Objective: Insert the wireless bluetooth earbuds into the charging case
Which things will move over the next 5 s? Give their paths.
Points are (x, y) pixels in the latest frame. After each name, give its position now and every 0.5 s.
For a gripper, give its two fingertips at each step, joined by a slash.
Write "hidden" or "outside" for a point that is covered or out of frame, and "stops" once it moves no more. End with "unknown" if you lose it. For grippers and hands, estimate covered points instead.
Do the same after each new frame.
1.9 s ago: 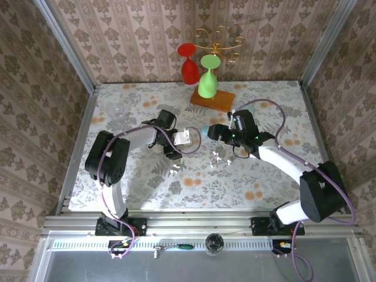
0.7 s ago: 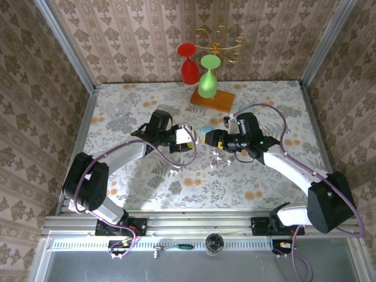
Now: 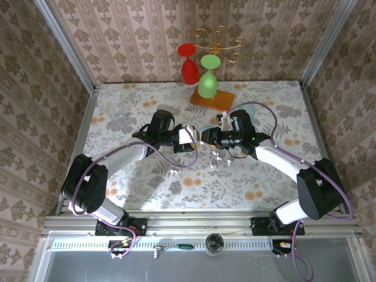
white oval charging case: (200, 140) (207, 139) (207, 131) (207, 127) (206, 128) (206, 130) (206, 134) (209, 140) stops
robot's left gripper: (198, 136)/(199, 145) (197, 130)/(200, 147) (193, 122)/(199, 142) (203, 122)/(208, 141) (207, 126)/(209, 139) (207, 128)/(208, 137) (207, 132)/(207, 141) (211, 140)/(210, 148) stops
robot's right gripper: (200, 138)/(205, 140) (204, 137)/(206, 138) (212, 130)/(213, 132) (213, 126)/(212, 128) (210, 128)/(210, 131) (210, 128)/(209, 132) (213, 130)/(220, 128) (209, 151)/(217, 130) (210, 145)/(222, 124) (212, 136)/(225, 119) (210, 133)/(219, 120)

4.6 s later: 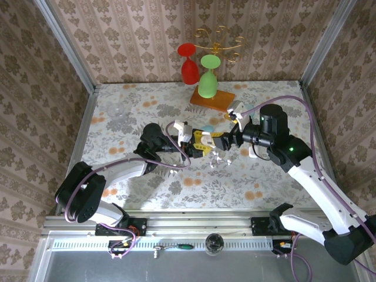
white oval charging case: (209, 140) (209, 139) (209, 138) (210, 138) (210, 137) (211, 137) (210, 134) (205, 131) (198, 130) (190, 129) (182, 128)
robot's left gripper: (211, 139)/(211, 148) (212, 141)/(211, 149) (211, 140)/(211, 149) (212, 140)/(211, 149) (213, 137)/(212, 150) (213, 137)/(212, 148) (213, 138)/(212, 146) (205, 133)/(205, 140) (195, 130)/(197, 137) (191, 130)/(192, 137) (180, 128)/(182, 135)
robot's right gripper: (212, 133)/(225, 117) (210, 135)/(218, 122) (211, 134)/(215, 127) (212, 133)/(213, 132) (213, 132)/(214, 130) (213, 131)/(214, 130) (212, 134)/(216, 126) (220, 147)/(230, 129) (222, 143)/(236, 138) (216, 153)/(228, 152) (212, 150)/(221, 150)

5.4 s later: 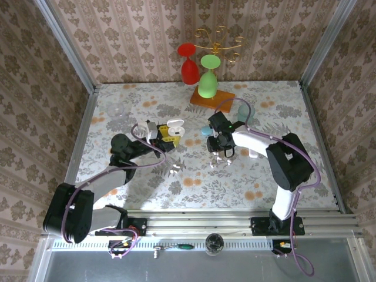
white oval charging case: (176, 128) (165, 125) (160, 123) (161, 123) (168, 126) (180, 128) (195, 126) (206, 124) (209, 126) stops
white earbud: (215, 153) hidden hidden hidden hidden hidden hidden (225, 133) (213, 128) hidden hidden
robot's left gripper: (176, 129)/(179, 136) (161, 125)/(165, 131) (161, 125)/(165, 131) (161, 125)/(165, 131) (163, 126)/(167, 132) (181, 131)/(184, 137) (194, 127)/(198, 133) (205, 125)/(208, 131) (209, 128)/(212, 135) stops
robot's right gripper: (211, 147)/(220, 146) (212, 153)/(219, 150) (215, 152)/(221, 148) (216, 150)/(219, 149) (220, 150)/(223, 149) (229, 145)/(232, 145) (231, 135)/(233, 136) (226, 129)/(228, 130) (213, 124)/(215, 125) (207, 127)/(209, 128) (206, 126)/(212, 128)

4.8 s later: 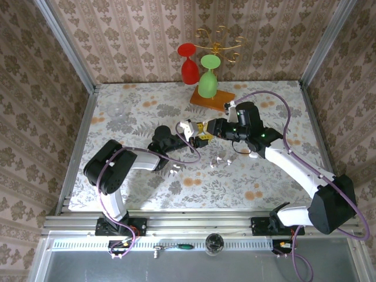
white oval charging case: (209, 127) (202, 128) (196, 129) (196, 129) (196, 129) (196, 130) (197, 131) (197, 134) (198, 136) stops
robot's left gripper: (210, 128)/(213, 135) (205, 127)/(209, 134) (195, 129)/(199, 136) (196, 130)/(199, 136) (196, 130)/(199, 137) (196, 130)/(199, 137) (196, 132)/(199, 138) (198, 137)/(200, 144) stops
robot's right gripper: (206, 127)/(210, 128) (215, 125)/(222, 126) (232, 145)/(238, 147) (227, 154)/(232, 156) (227, 158)/(231, 160) (228, 160)/(230, 161) (228, 154)/(231, 155) (216, 138)/(219, 137) (205, 137)/(208, 135) (204, 139)/(207, 138) (201, 142)/(206, 138)

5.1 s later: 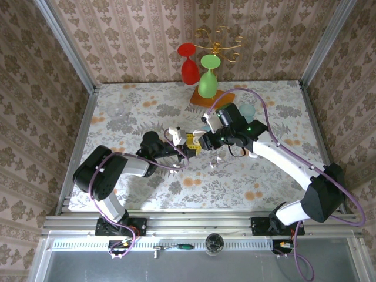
white oval charging case: (199, 138) (199, 138) (199, 139) (200, 138) (201, 134) (205, 130) (219, 131) (223, 142) stops
robot's left gripper: (200, 139)/(202, 146) (200, 139)/(202, 146) (200, 140)/(202, 147) (199, 137)/(201, 144) (203, 133)/(205, 140) (204, 128)/(206, 137) (190, 123)/(200, 142) (186, 125)/(197, 142) (166, 123)/(184, 132) (137, 141)/(157, 135) (141, 152)/(157, 141)
robot's right gripper: (200, 142)/(206, 138) (201, 134)/(210, 130) (197, 128)/(204, 127) (209, 130)/(219, 131) (203, 128)/(208, 134) (206, 129)/(206, 130) (222, 127)/(224, 129) (224, 140)/(227, 142) (225, 138)/(236, 144) (215, 135)/(230, 136) (215, 136)/(230, 136)

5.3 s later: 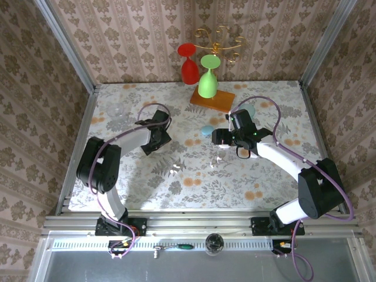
white round charging case: hidden hidden hidden hidden hidden hidden (197, 145) (198, 144) (201, 140) (208, 126) (205, 119)
robot's left gripper: (150, 149)/(163, 140) (152, 151)/(163, 144) (154, 150)/(161, 145) (158, 140)/(166, 138) (174, 135)/(181, 140) (192, 138)/(196, 147) (196, 141)/(199, 149) (197, 141)/(200, 150) (196, 136)/(202, 149) (187, 124)/(198, 140) (200, 124)/(204, 136)
robot's right gripper: (215, 137)/(230, 137) (215, 137)/(230, 137) (215, 137)/(230, 136) (214, 134)/(229, 134) (217, 128)/(230, 129) (207, 135)/(218, 136) (198, 141)/(207, 141) (197, 144)/(202, 144) (199, 141)/(201, 141) (212, 123)/(214, 122) (210, 120)/(211, 118)

